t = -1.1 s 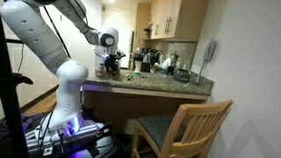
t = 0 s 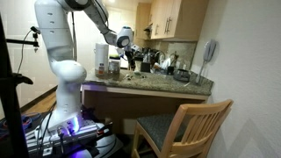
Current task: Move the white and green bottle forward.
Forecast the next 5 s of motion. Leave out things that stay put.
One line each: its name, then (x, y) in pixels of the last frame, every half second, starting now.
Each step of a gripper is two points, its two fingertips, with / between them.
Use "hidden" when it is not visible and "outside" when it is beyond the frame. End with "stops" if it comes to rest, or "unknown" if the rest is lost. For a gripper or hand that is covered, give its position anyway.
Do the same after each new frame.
white and green bottle: (137, 74) (137, 74) (137, 74) (137, 74) (137, 74) (137, 74) (137, 74) (137, 74) (138, 72) (139, 70) (139, 66)
gripper: (132, 68)/(130, 63) (134, 70)/(131, 65) (138, 68)/(135, 63) (138, 68)/(136, 64) (139, 70)/(136, 66) (139, 71)/(136, 67) (139, 74)/(136, 71) (140, 73)/(138, 72) (141, 74)/(139, 72) (142, 71)/(140, 70) (143, 68)/(141, 66)

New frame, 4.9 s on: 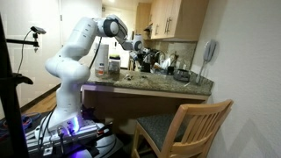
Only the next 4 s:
white and green bottle: (139, 67) (138, 63) (129, 67) (119, 72) (114, 72) (114, 76) stops
gripper: (143, 68)/(141, 67) (142, 65)/(140, 64) (131, 70)/(129, 68) (123, 74)/(120, 72) (118, 74)/(115, 72) (117, 76)/(115, 74) (119, 77)/(115, 74) stops

